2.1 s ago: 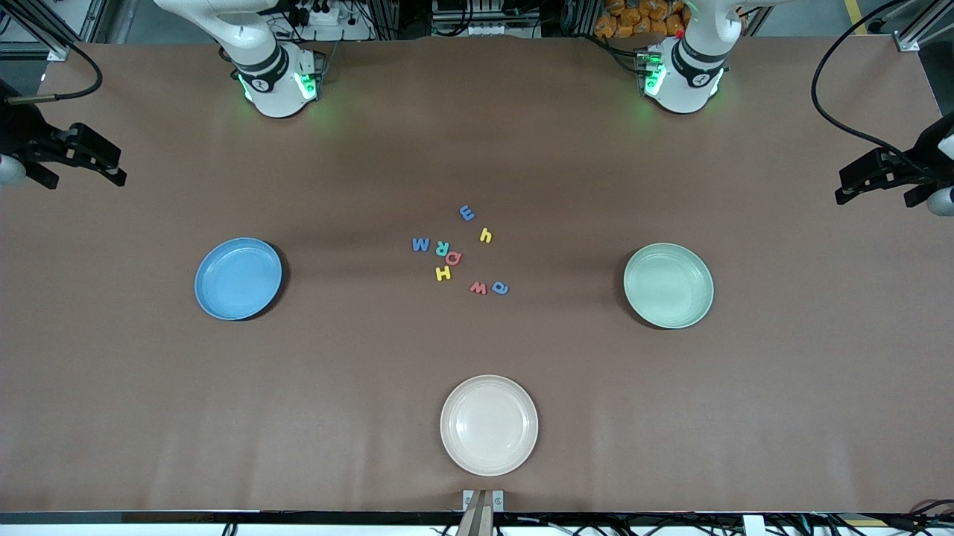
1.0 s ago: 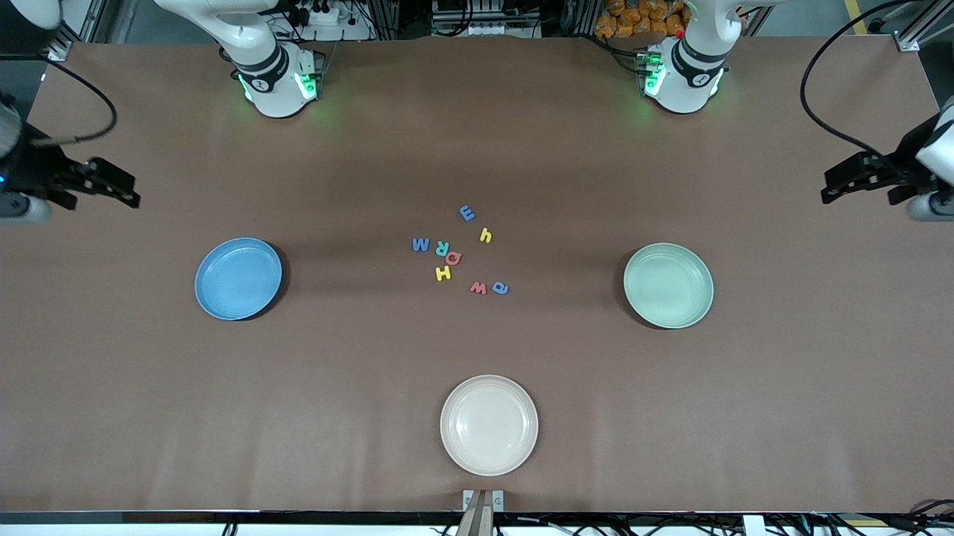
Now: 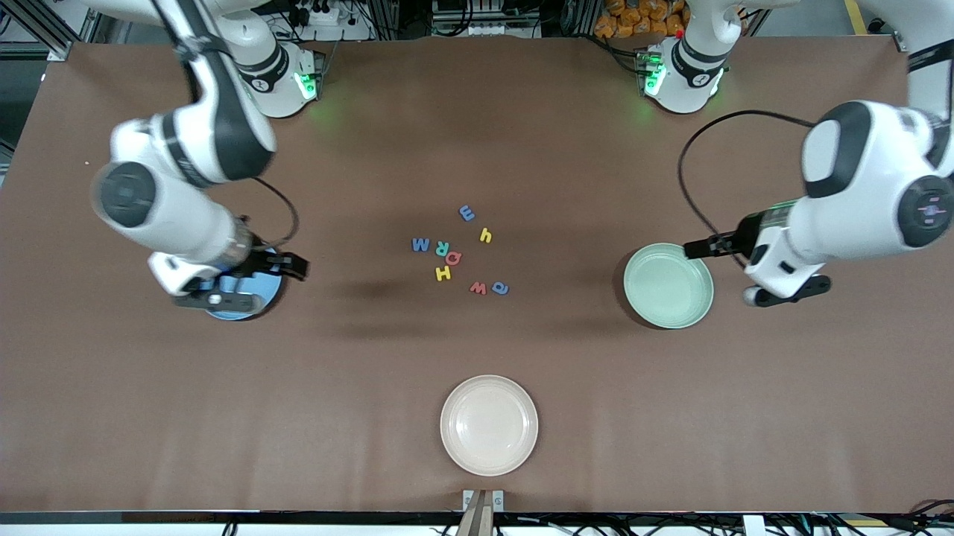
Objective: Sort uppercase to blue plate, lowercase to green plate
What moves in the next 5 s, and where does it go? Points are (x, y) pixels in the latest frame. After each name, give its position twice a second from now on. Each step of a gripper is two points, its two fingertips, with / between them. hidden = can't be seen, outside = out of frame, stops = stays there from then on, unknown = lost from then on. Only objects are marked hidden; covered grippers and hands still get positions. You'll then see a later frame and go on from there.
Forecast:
robot's left gripper: (686, 254)/(729, 245) (628, 279)/(669, 263) (587, 300)/(619, 274) (550, 308)/(569, 274) (540, 319)/(547, 280) (520, 308)/(522, 269) (489, 301)/(494, 264) (483, 298)/(493, 263) (490, 298)/(503, 264) (492, 298)/(503, 266) (495, 289)/(500, 275)
robot's right gripper: (255, 272)/(301, 276) (330, 275)/(371, 281) (359, 256)/(398, 262) (385, 243)/(421, 250) (394, 246)/(430, 252) (395, 244)/(430, 251) (401, 240)/(435, 248) (412, 245)/(427, 249) (392, 259)/(407, 263) (285, 296)/(300, 302) (200, 290)/(215, 294)

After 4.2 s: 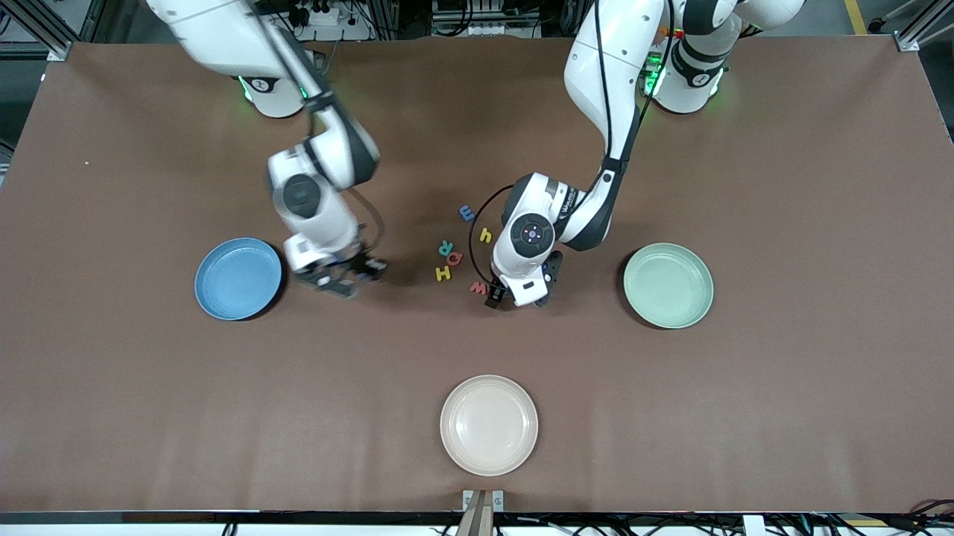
robot's left gripper: (491, 298)/(504, 264) (494, 293)/(502, 271) (496, 288)/(500, 276) (498, 288)/(503, 276) (518, 290)/(524, 278) (556, 292)/(563, 280) (584, 286)/(591, 275) (599, 276)/(607, 265) (612, 268)/(621, 258) (631, 274)/(641, 264) (626, 278)/(644, 261)
robot's right gripper: (356, 273)/(371, 278) (243, 298)/(258, 303) (199, 285)/(215, 289) (189, 280)/(220, 289) (176, 288)/(212, 297) (174, 291)/(210, 301) (205, 301)/(242, 311) (273, 302)/(309, 313) (345, 290)/(382, 299) (391, 282)/(427, 289) (416, 273)/(453, 278)

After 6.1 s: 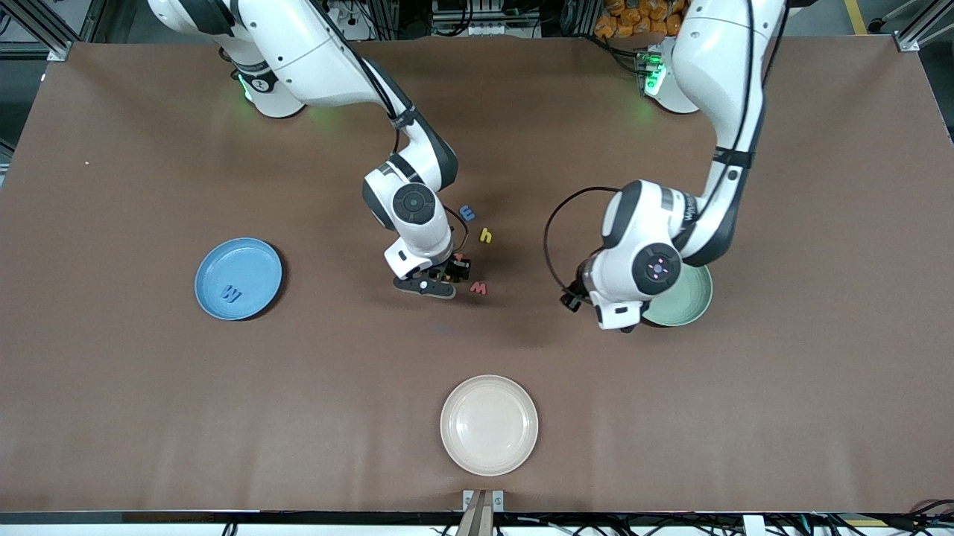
yellow uppercase letter H: (443, 272) (440, 274) (395, 311) hidden hidden (247, 278) (247, 278) (247, 278) hidden (247, 278) hidden
robot's left gripper: (564, 294)/(578, 273) (524, 310)/(532, 287) (499, 316)/(505, 290) (482, 318)/(491, 292) (469, 309)/(481, 286) (472, 304)/(484, 281) (473, 298)/(485, 277) (474, 292)/(480, 283) (477, 295)/(483, 286) (508, 303)/(514, 294) (574, 299)/(582, 291)
robot's right gripper: (431, 275)/(456, 279) (438, 276)/(453, 278) (377, 313)/(390, 317) (252, 327)/(265, 333) (225, 285)/(236, 290) (220, 266)/(243, 276) (212, 263)/(246, 279) (214, 264)/(247, 280) (230, 266)/(265, 281) (263, 267)/(297, 282) (321, 269)/(355, 283)

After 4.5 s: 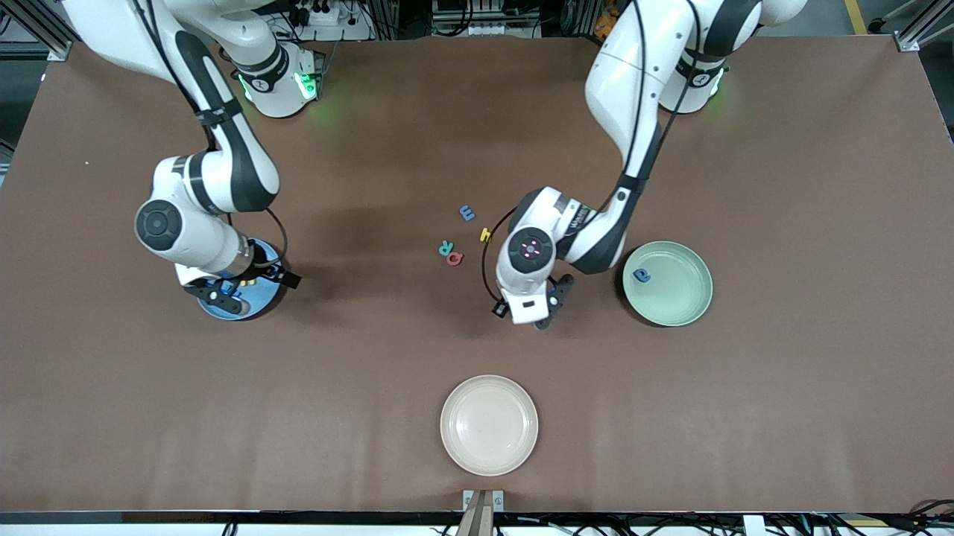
robot's left gripper: (507, 303)/(513, 294) (572, 300)/(579, 291) (618, 283)/(627, 276) (649, 276)/(659, 270) (654, 273)/(674, 265) (650, 278)/(682, 264) (602, 275)/(631, 258) (573, 266)/(605, 248) stops
robot's right gripper: (261, 266)/(295, 282) (318, 269)/(352, 283) (383, 272)/(419, 281) (415, 271)/(451, 280) (426, 259)/(461, 269) (432, 258)/(467, 268) (435, 262)/(470, 271) (440, 257)/(475, 267) (441, 256)/(476, 266) (454, 260)/(469, 265) (451, 265)/(463, 270)

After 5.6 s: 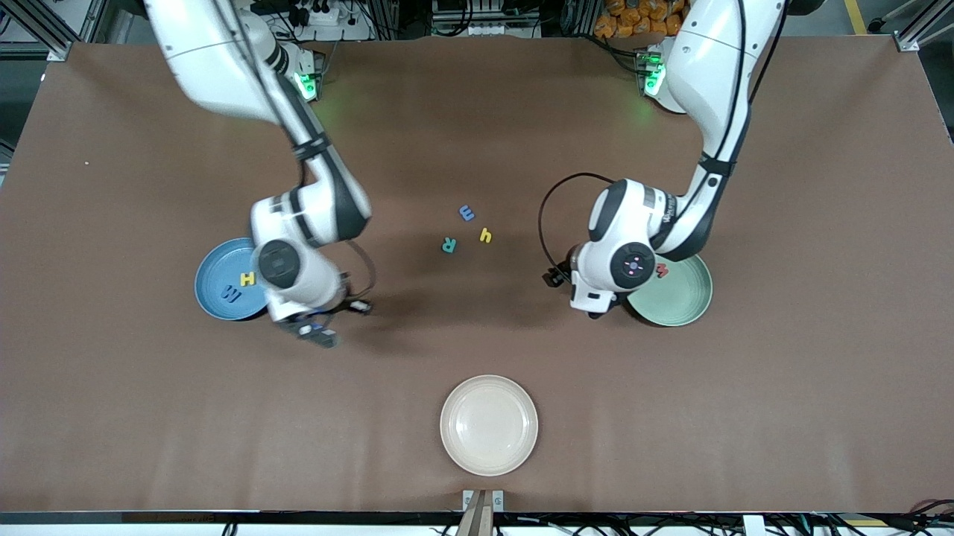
robot's left gripper: (550, 273)/(578, 252) (502, 262)/(525, 237) (484, 250)/(503, 222) (477, 250)/(493, 223) (477, 250)/(492, 226) (471, 252)/(485, 229) (478, 253)/(496, 232) (483, 254)/(499, 231) (482, 252)/(496, 229) stops
robot's right gripper: (339, 304)/(353, 309) (244, 308)/(258, 314) (219, 272)/(232, 277) (200, 262)/(223, 272) (190, 262)/(225, 276) (191, 263)/(226, 277) (192, 266)/(227, 280) (192, 266)/(227, 280) (182, 266)/(217, 281) (161, 263)/(194, 282) (152, 261)/(183, 281)

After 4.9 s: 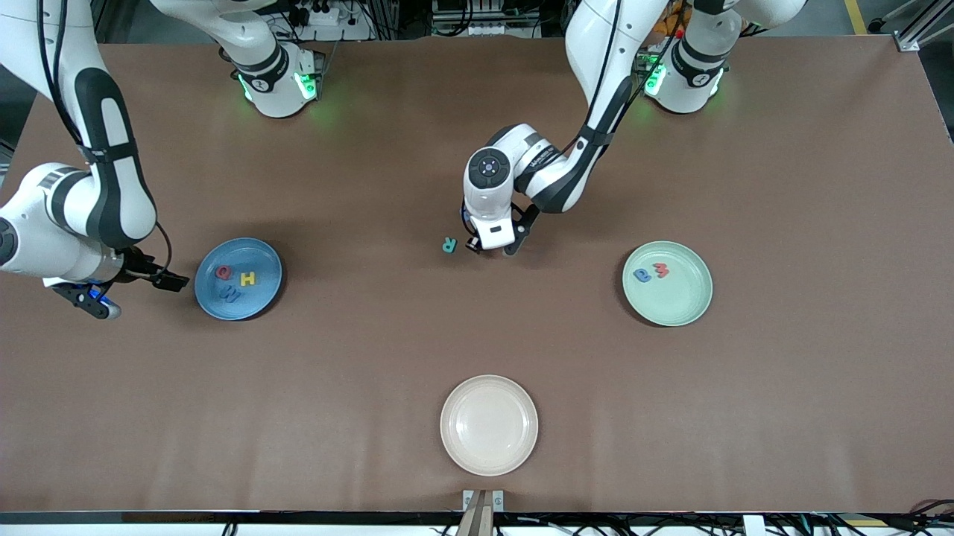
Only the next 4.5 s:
robot's left gripper: (479, 247)/(491, 228) (480, 244)/(486, 234) (481, 244)/(486, 234) (506, 272)/(512, 262) (570, 300)/(577, 289) (608, 302)/(616, 291) (649, 299)/(658, 289) (673, 301)/(684, 290) (659, 307)/(681, 285) (614, 306)/(635, 278)
robot's right gripper: (153, 261)/(184, 281) (151, 263)/(182, 282) (148, 265)/(180, 285) (166, 271)/(195, 293) (229, 290)/(262, 305) (303, 279)/(338, 294) (364, 263)/(397, 280) (414, 265)/(448, 281) (425, 258)/(459, 272) (430, 251)/(463, 265)

